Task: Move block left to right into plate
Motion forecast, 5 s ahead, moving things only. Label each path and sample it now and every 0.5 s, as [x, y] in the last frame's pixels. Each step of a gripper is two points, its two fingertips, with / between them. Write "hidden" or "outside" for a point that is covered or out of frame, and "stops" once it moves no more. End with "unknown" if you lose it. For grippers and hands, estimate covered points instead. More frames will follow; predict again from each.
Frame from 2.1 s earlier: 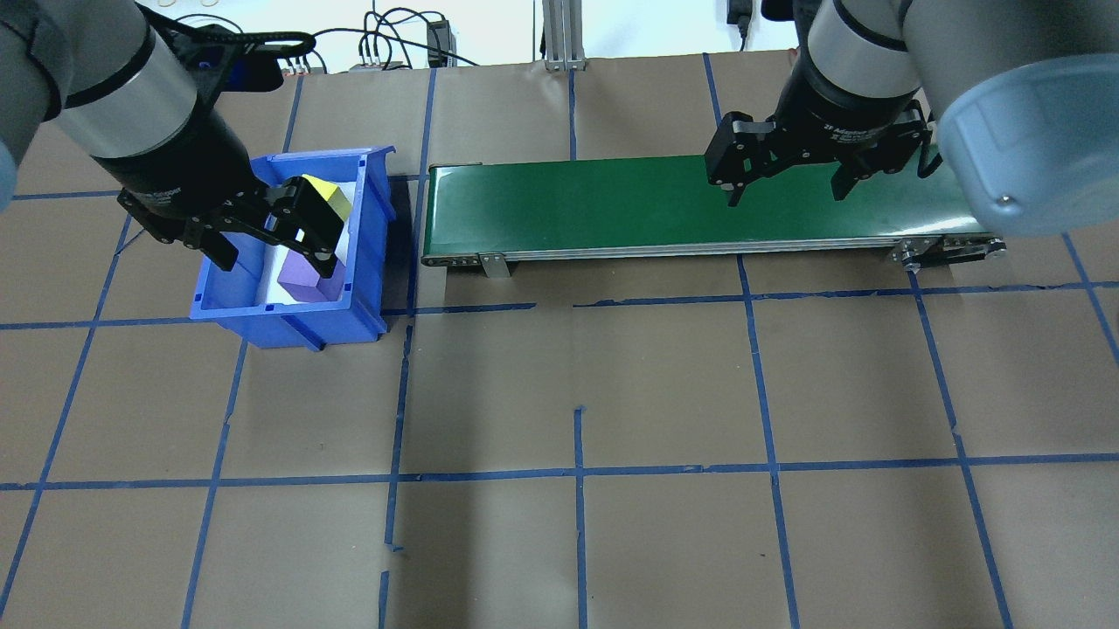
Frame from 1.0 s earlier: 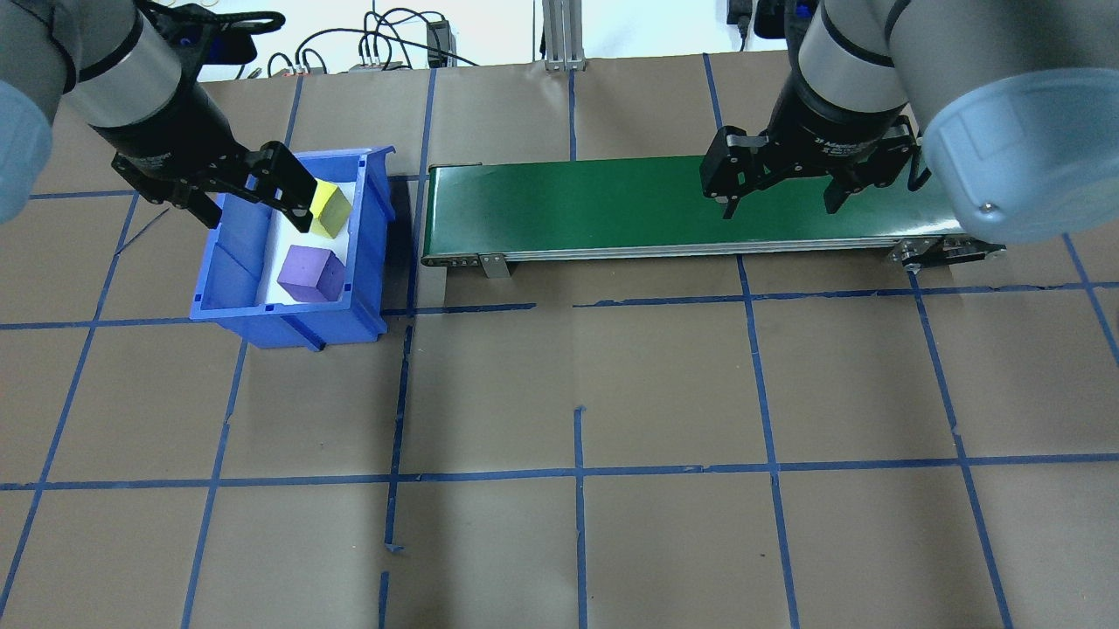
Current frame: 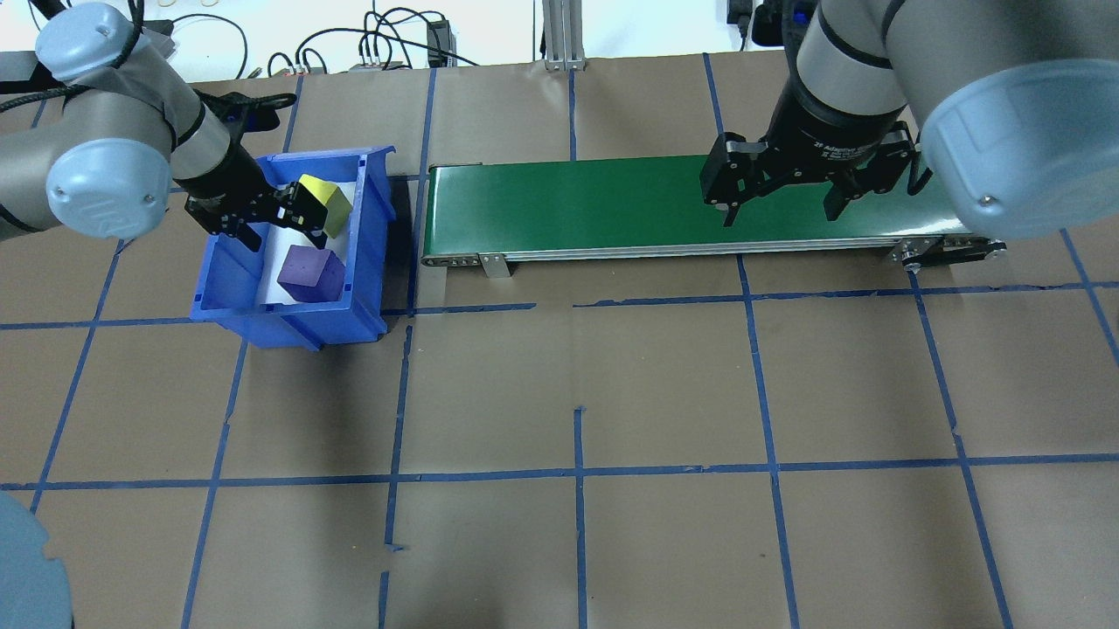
purple cube: [311, 274] [311, 275] [311, 279] [296, 236] [348, 201] [441, 183] [502, 199] [527, 202] [550, 200] [574, 199] [598, 199]
robot's left gripper: [259, 246]/[320, 244] [281, 275]/[339, 273] [311, 284]/[326, 284] [289, 245]/[304, 246] [317, 154]/[335, 157] [429, 164]/[446, 168] [476, 206]/[530, 222] [437, 171]/[498, 189] [286, 146]/[354, 156] [254, 172]/[315, 183] [278, 200]/[333, 210]

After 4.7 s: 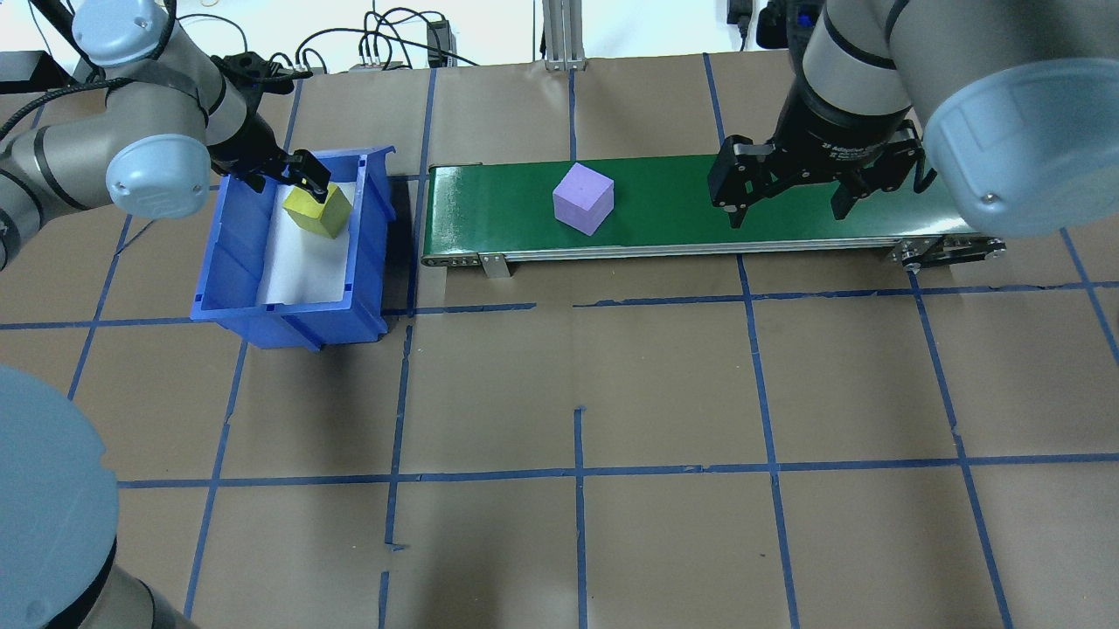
purple cube: [584, 199] [607, 198] [629, 197] [649, 196] [672, 195] [699, 194] [722, 193] [748, 191] [774, 190] [798, 189] [817, 189]
yellow cube: [316, 206] [315, 207] [314, 204] [312, 156] [365, 126] [470, 175] [496, 197] [520, 198] [544, 196] [567, 196] [588, 194]
robot's left gripper: [263, 187]/[321, 197] [287, 204]/[338, 215] [308, 204]/[331, 212] [285, 123]/[311, 133] [389, 110]/[418, 118] [451, 164]/[489, 173] [454, 177]/[509, 189] [375, 174]/[442, 185] [263, 222]/[346, 228] [222, 231]/[313, 233] [209, 255]/[304, 252]
robot's right gripper: [735, 219]/[831, 212] [735, 220]/[831, 212] [735, 219]/[831, 212] [735, 219]/[831, 212] [737, 221]/[832, 210] [738, 224]/[833, 212] [767, 206]/[862, 196] [915, 174]/[1007, 161] [996, 142]/[1071, 135] [926, 150]/[980, 159] [896, 164]/[948, 184]

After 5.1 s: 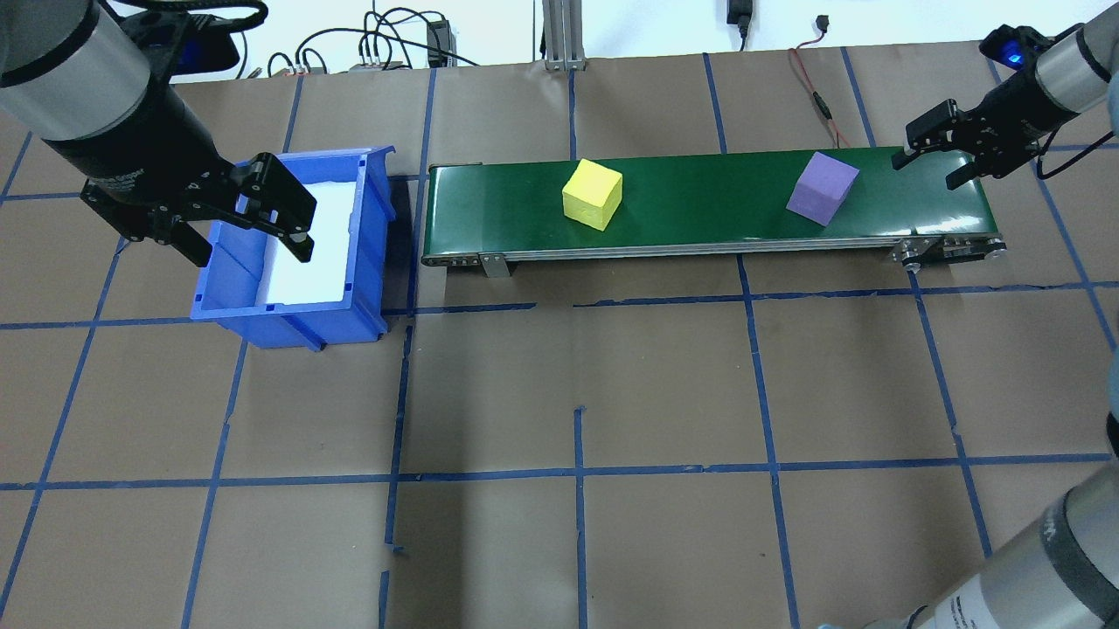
purple cube: [822, 189] [850, 187] [869, 186] [878, 185] [878, 188] [928, 179] [1030, 189] hidden hidden hidden hidden
yellow cube: [593, 194] [619, 193] [643, 192] [666, 191] [689, 190] [713, 189] [731, 189] [761, 187] [785, 185] [808, 184] [828, 183]
robot's left gripper: [205, 264]/[301, 259] [174, 272]/[276, 266] [186, 275]/[287, 263] [201, 272]/[299, 258] [221, 267]/[315, 254] [257, 268]/[348, 257] [262, 264]/[353, 257] [253, 263]/[345, 257] [239, 259]/[334, 253] stops
robot's right gripper: [892, 166]/[943, 186] [865, 165]/[917, 187] [853, 166]/[904, 188] [848, 167]/[896, 187] [856, 181]/[876, 189] [897, 174]/[918, 178] [1040, 192]/[1070, 188] outside outside outside [1100, 238]/outside

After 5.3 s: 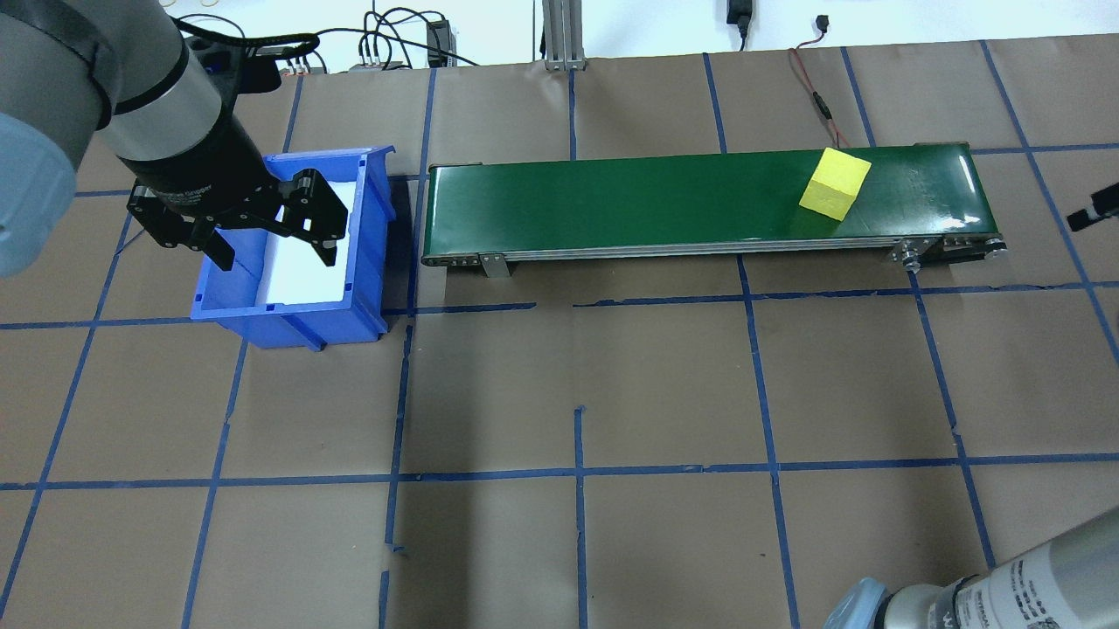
yellow cube: [836, 183] [867, 182] [890, 178] [913, 177] [937, 181] [951, 180] [956, 171] [970, 170] [1002, 168] hidden hidden
robot's right gripper: [1007, 200]/[1056, 200] [874, 143]/[931, 160] [846, 138]/[901, 161] [880, 108]/[940, 129] [942, 174]/[1006, 191] [932, 181]/[992, 200] [928, 171]/[971, 187] [938, 173]/[956, 179] [1027, 192]/[1047, 193] outside outside

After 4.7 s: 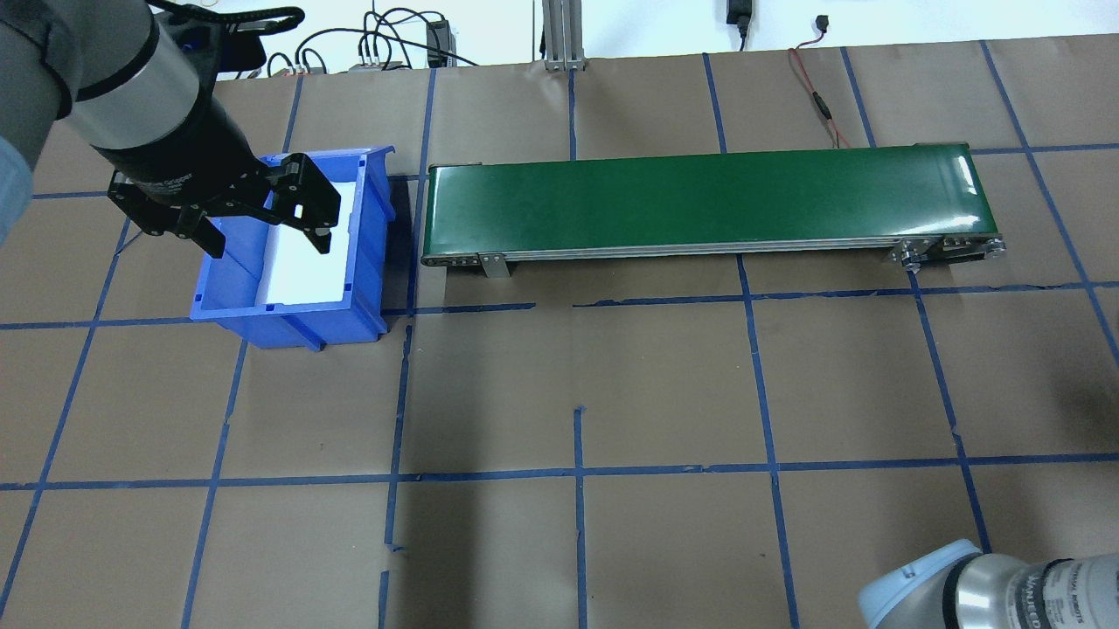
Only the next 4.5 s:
robot's right gripper: outside outside outside outside outside outside [971, 198]/[1079, 205] [799, 191]/[902, 201] [757, 193]/[855, 201] [763, 213]/[862, 211]

